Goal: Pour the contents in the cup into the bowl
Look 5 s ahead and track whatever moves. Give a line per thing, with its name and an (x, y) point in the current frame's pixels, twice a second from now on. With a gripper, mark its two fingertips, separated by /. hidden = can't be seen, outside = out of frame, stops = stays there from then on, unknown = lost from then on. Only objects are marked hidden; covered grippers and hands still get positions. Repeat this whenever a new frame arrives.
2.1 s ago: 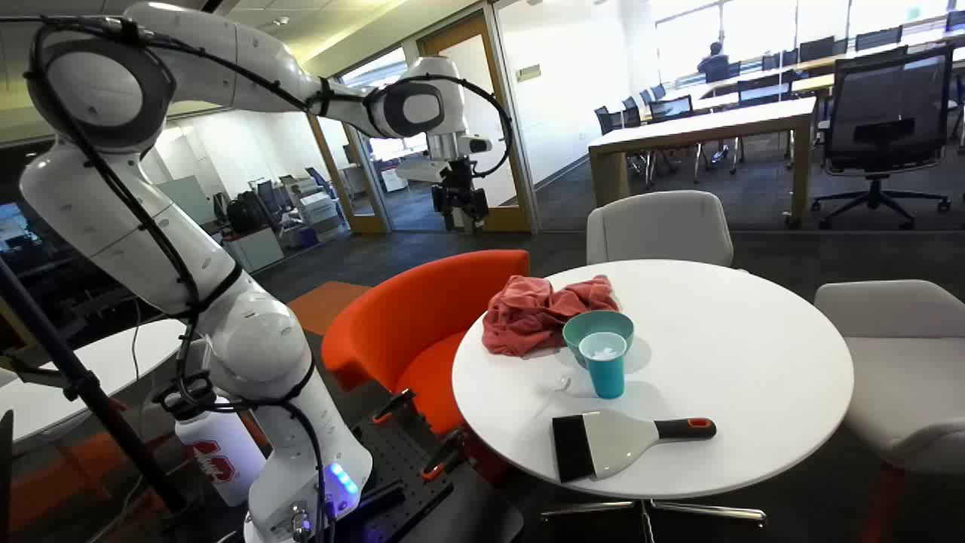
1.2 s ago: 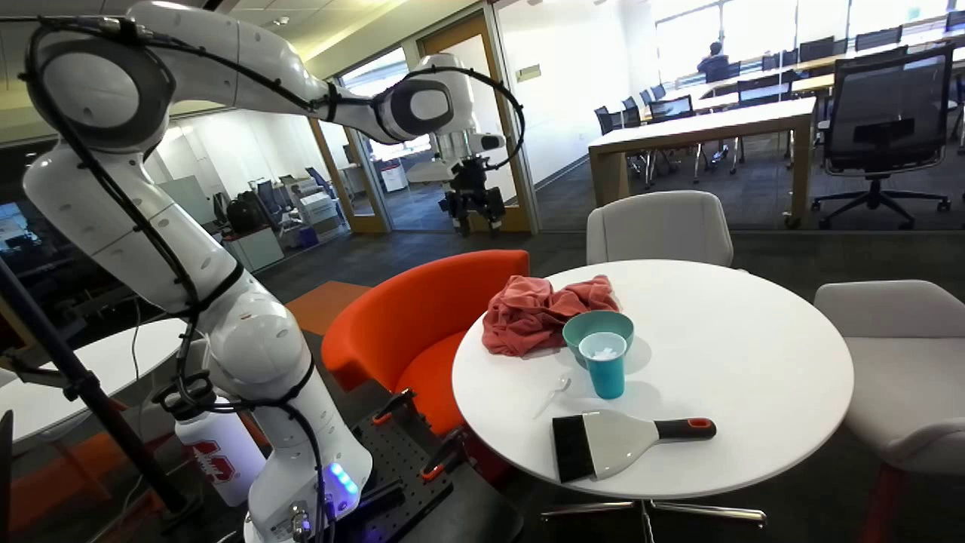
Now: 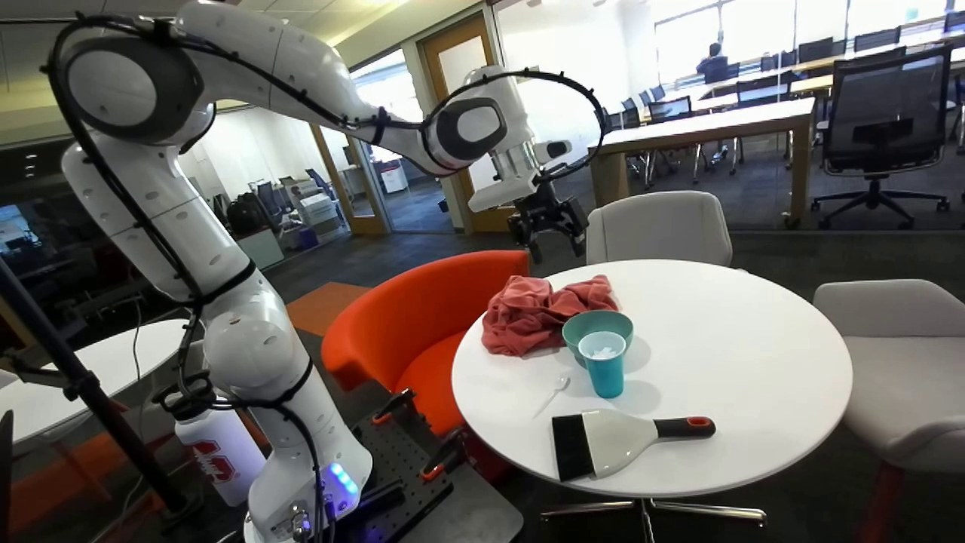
teal plastic cup: (605, 363) (605, 363) (605, 363) (605, 363) (605, 363) (605, 363) (605, 363) (605, 363) (612, 361) (621, 357) (628, 335)
small white pieces: (605, 357) (605, 357) (605, 357) (605, 357) (605, 357) (605, 357) (605, 357) (605, 357) (612, 356) (620, 353) (626, 331)
gripper: (579, 254)/(541, 261) (643, 271)/(597, 286) (661, 288)/(615, 302) (659, 291)/(614, 305) (650, 306)/(608, 317) (653, 320)/(612, 331) (655, 331)/(614, 341) (658, 335)/(617, 346) (652, 343)/(631, 349) (644, 341)/(641, 342) (643, 315)/(641, 316)

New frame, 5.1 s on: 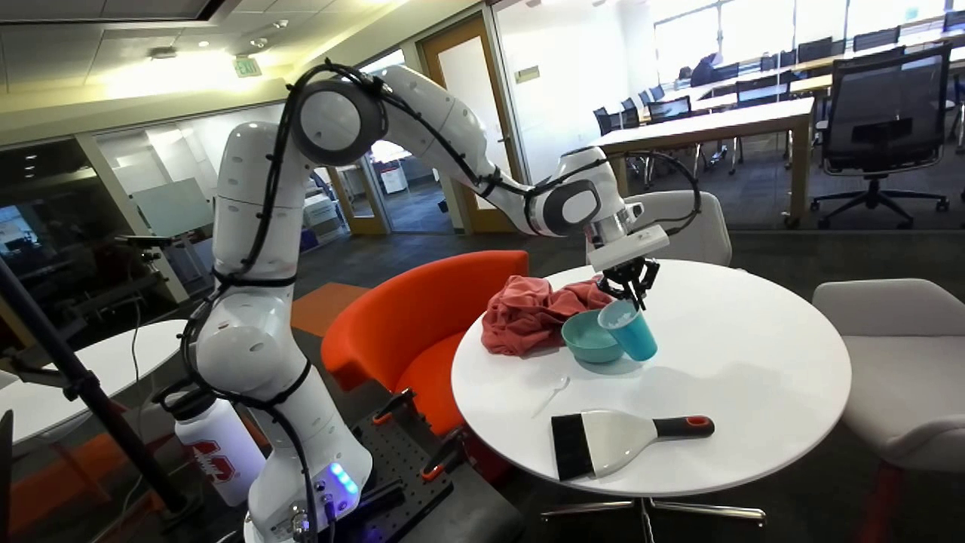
teal plastic cup: (629, 330) (640, 297) (653, 299) (641, 312) (631, 312) (618, 309) (620, 308) (629, 307) (628, 302) (622, 295) (620, 287)
small white pieces: (627, 327) hidden hidden hidden hidden hidden hidden (599, 324) (600, 331) stops
gripper: (643, 308)/(641, 309) (647, 271)/(645, 272) (649, 273)/(647, 274) (635, 289)/(634, 291) (633, 289)/(632, 291) (608, 282)/(607, 284) (611, 285)/(610, 287) (620, 287)/(619, 289) (619, 283)/(619, 285) (613, 279)/(612, 281) (612, 275)/(611, 277)

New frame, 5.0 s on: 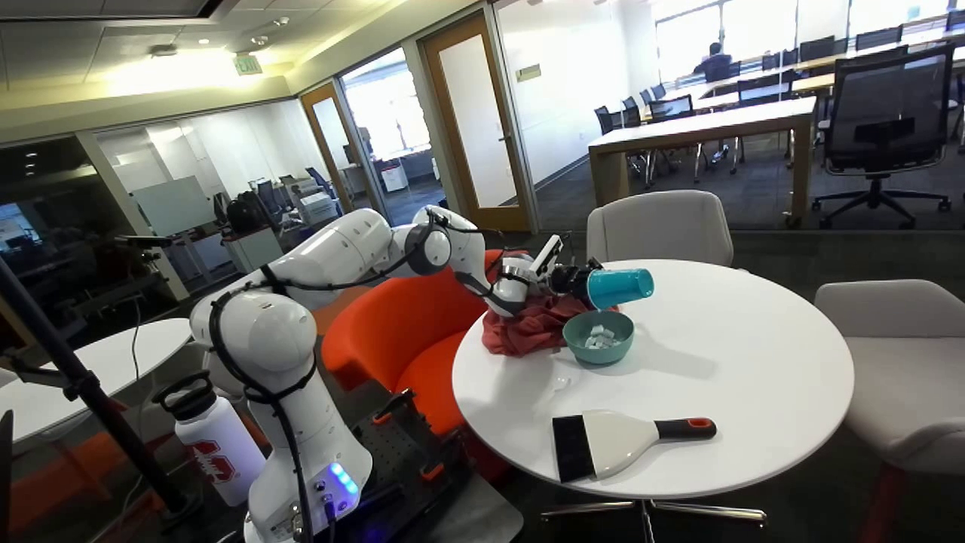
teal plastic cup: (620, 287) (618, 281) (623, 284) (628, 288) (637, 284) (652, 290) (655, 293) (652, 295) (654, 297) (647, 296) (653, 311)
gripper: (612, 275)/(611, 277) (612, 271)/(611, 272) (615, 275)/(614, 276) (620, 271)/(619, 273) (628, 264)/(627, 266) (643, 266)/(642, 268) (648, 270)/(647, 271) (646, 273)/(644, 274) (661, 279)/(659, 279) (660, 285)/(658, 284) (669, 305)/(666, 304)

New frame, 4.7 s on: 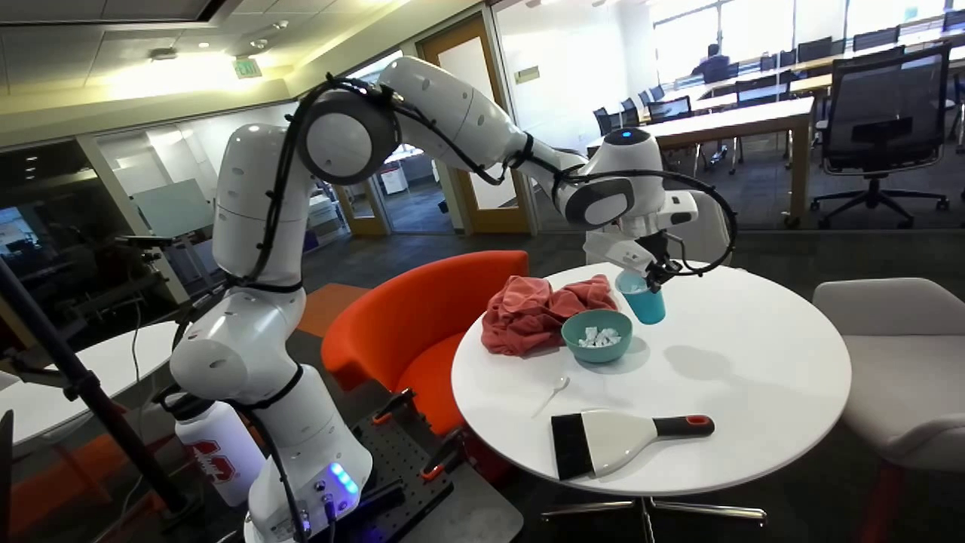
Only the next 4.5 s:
teal plastic cup: (641, 296) (659, 318) (677, 336) (701, 339) (700, 327) (684, 327) (669, 327) (660, 329) stops
gripper: (657, 290)/(655, 289) (675, 310)/(673, 309) (689, 323)/(687, 322) (712, 326)/(710, 324) (708, 317)/(706, 316) (694, 308)/(692, 307) (673, 314)/(671, 313) (674, 322)/(672, 320) (684, 327)/(665, 311) (685, 305)/(651, 286)

